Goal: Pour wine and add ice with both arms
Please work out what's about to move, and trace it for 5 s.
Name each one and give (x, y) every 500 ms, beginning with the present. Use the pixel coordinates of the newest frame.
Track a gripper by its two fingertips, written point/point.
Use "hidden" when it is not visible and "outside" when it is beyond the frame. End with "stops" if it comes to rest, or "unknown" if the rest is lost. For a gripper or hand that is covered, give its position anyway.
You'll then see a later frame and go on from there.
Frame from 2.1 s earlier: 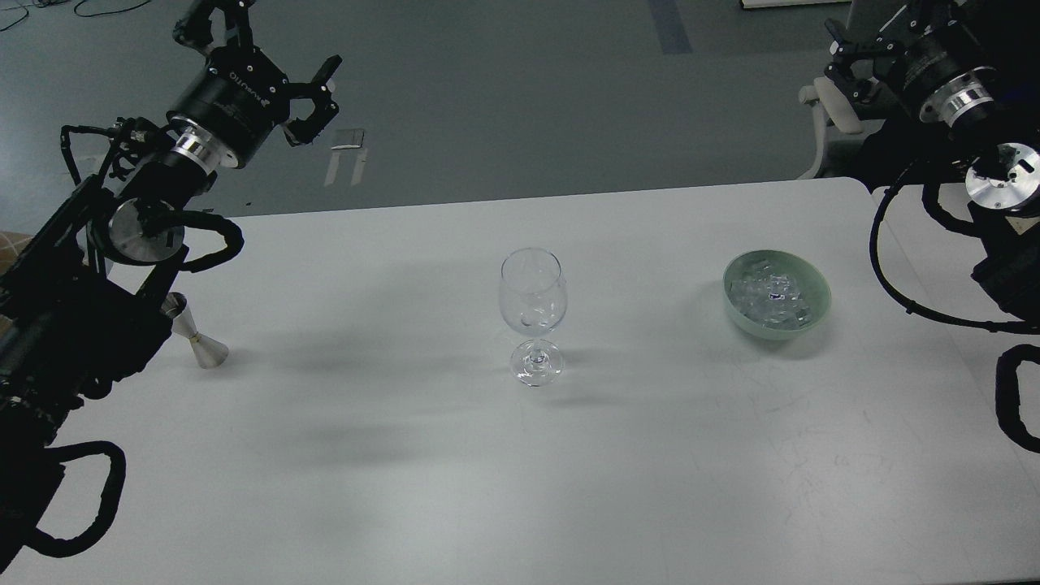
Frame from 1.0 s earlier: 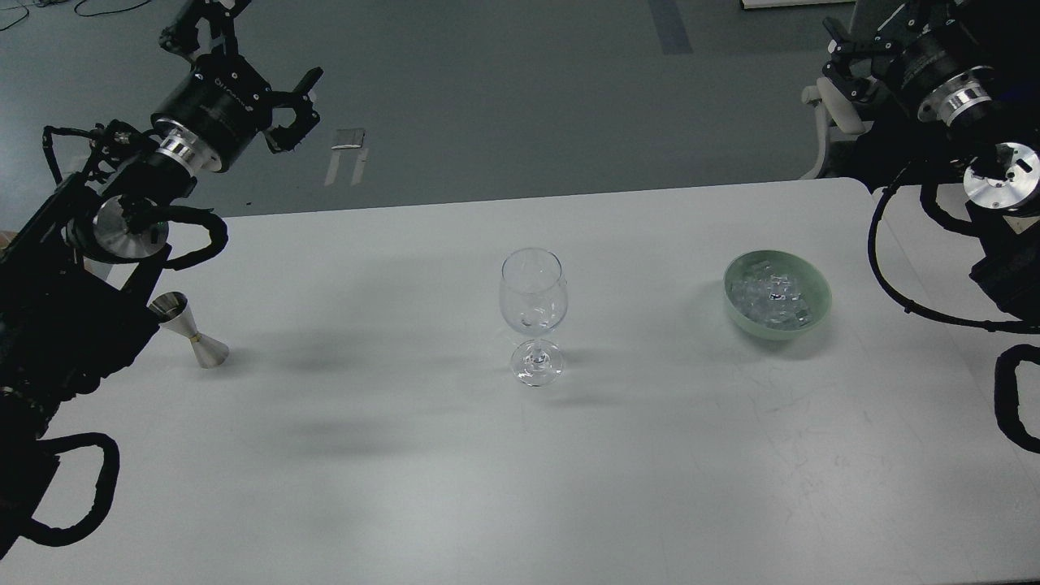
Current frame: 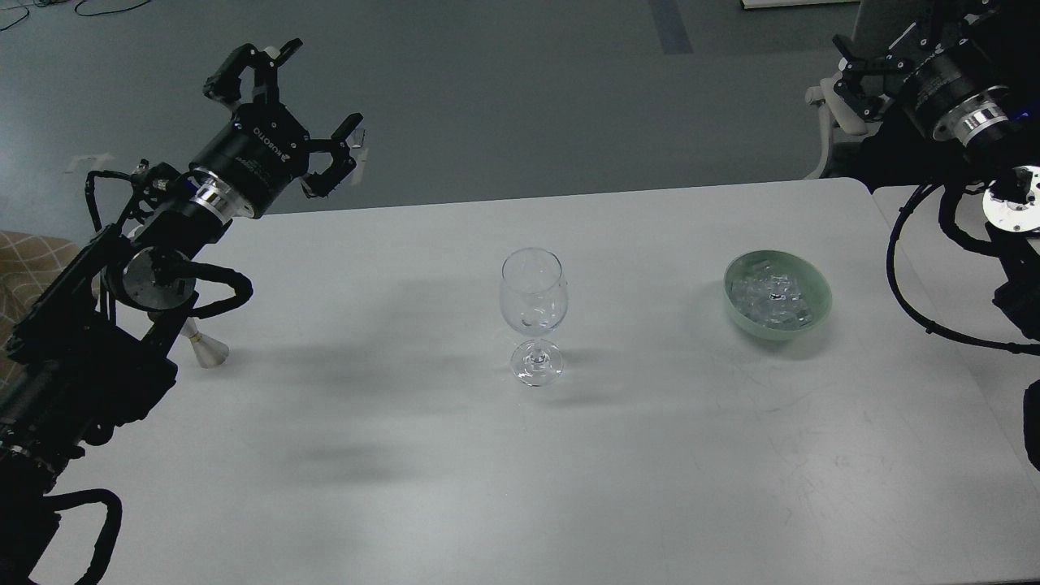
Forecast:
robot's left gripper: (291, 42)/(347, 109) (288, 40)/(347, 107) (294, 45)/(351, 112) (295, 43)/(352, 110) (291, 40)/(350, 107) (292, 34)/(352, 101) (155, 63)/(240, 127) (67, 256)/(160, 287) (120, 323)/(205, 336) (124, 357)/(205, 365) (138, 345)/(215, 348)

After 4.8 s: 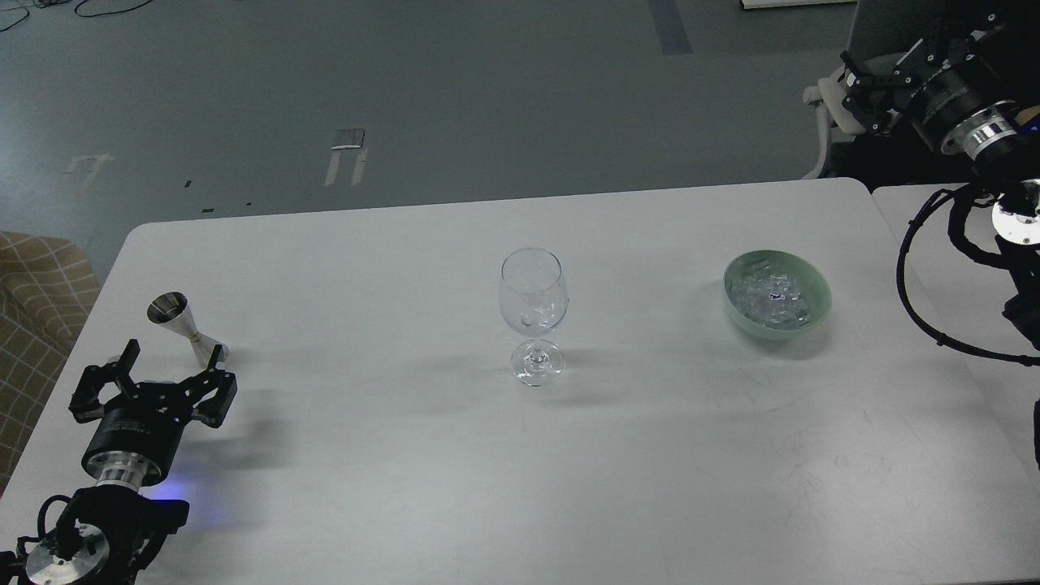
robot's left gripper: (137, 346)/(215, 350) (146, 343)/(221, 346) (151, 335)/(225, 336) (150, 335)/(222, 336) (154, 336)/(219, 336) (162, 329)/(225, 330) (167, 318)/(220, 320) (172, 315)/(217, 316) (175, 314)/(215, 316) stops

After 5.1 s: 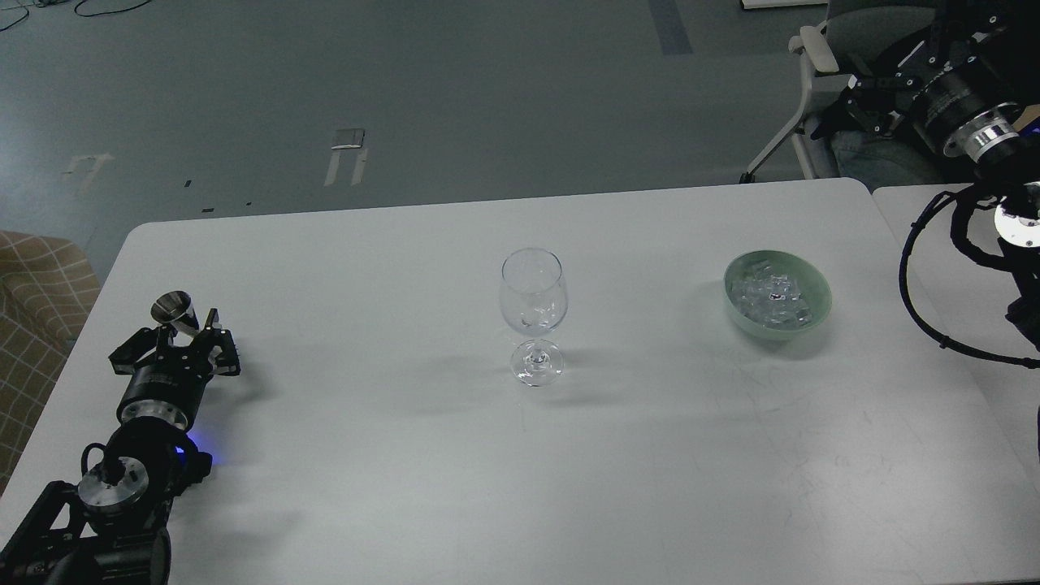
steel jigger: (190, 328) (190, 328) (191, 323) (187, 308) (190, 285) (180, 273) (212, 249) (270, 250) (300, 257) (331, 258) (351, 253)
robot's left gripper: (180, 314)/(208, 314) (182, 313)/(202, 314) (184, 313)/(202, 314) (185, 297)/(198, 297) (195, 275)/(195, 275) (187, 262)/(187, 262) (220, 238)/(220, 238) (281, 232)/(281, 232) (325, 241)/(325, 241) (356, 248)/(356, 248) (374, 244)/(374, 244)

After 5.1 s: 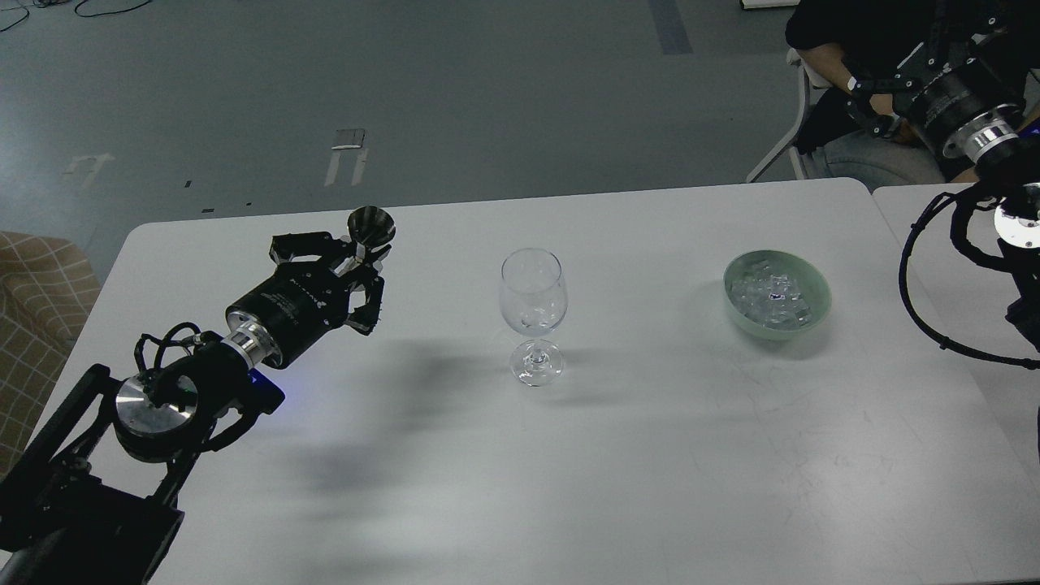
steel jigger: (354, 252) (370, 234) (393, 229) (416, 227) (436, 225) (469, 232) (468, 232) (463, 230) (461, 227) (457, 220) (457, 216)
robot's left gripper: (375, 241)/(375, 241) (389, 224)/(389, 224) (424, 223)/(424, 223) (436, 223)/(436, 223) (448, 216)/(448, 216) (481, 223)/(481, 223) (480, 222)/(480, 222) (470, 219)/(470, 219) (467, 215)/(467, 215) (460, 208)/(460, 208) (461, 202)/(461, 202)

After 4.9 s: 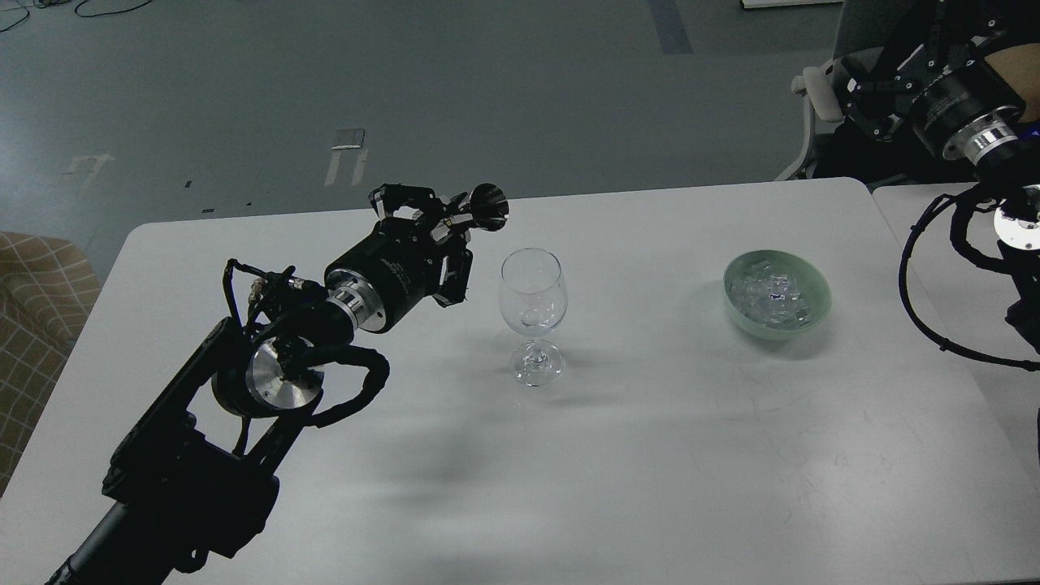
steel jigger: (457, 216) (458, 212) (459, 208) (458, 202) (461, 197) (464, 193) (468, 187) (467, 178) (465, 169) (455, 163) (456, 182)
robot's left gripper: (460, 203)/(460, 203) (461, 196)/(461, 196) (465, 189)/(465, 189) (459, 184)/(459, 184) (458, 177)/(458, 177) (470, 171)/(470, 171) (466, 165)/(466, 165) (454, 144)/(454, 144) (461, 133)/(461, 133) (445, 120)/(445, 120) (456, 159)/(456, 159)

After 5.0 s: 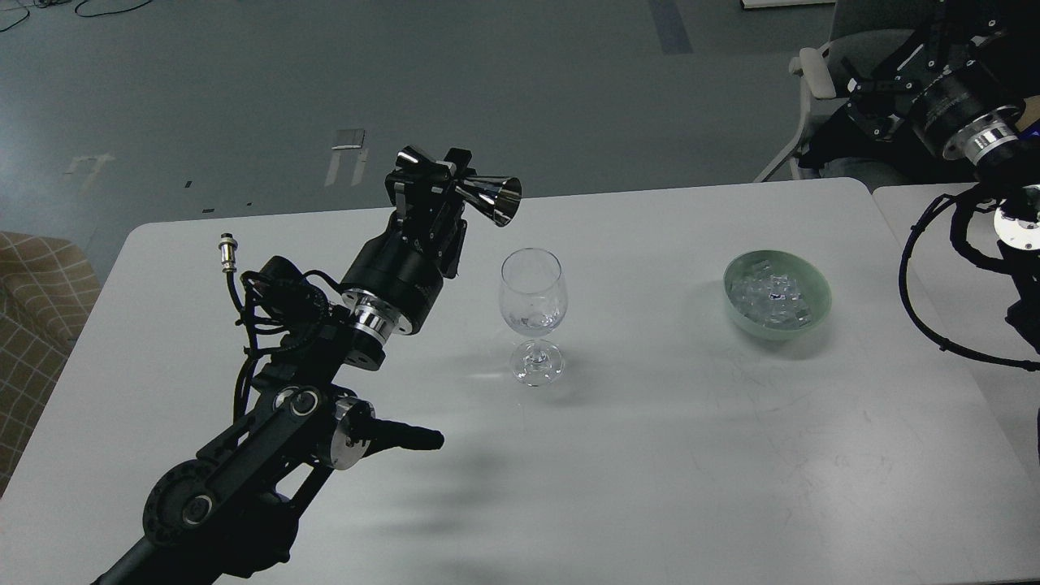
steel jigger: (458, 182) (395, 192) (309, 250) (260, 284) (254, 315) (248, 310) (236, 305) (232, 315) (234, 315) (232, 320) (228, 323)
robot's left gripper: (456, 157)/(456, 157) (380, 189)/(380, 189) (308, 251)/(308, 251) (269, 280)/(269, 280) (261, 305)/(261, 305) (256, 295)/(256, 295) (239, 299)/(239, 299) (233, 311)/(237, 311) (228, 310)/(245, 311) (220, 310)/(244, 312) (210, 312)/(253, 314)

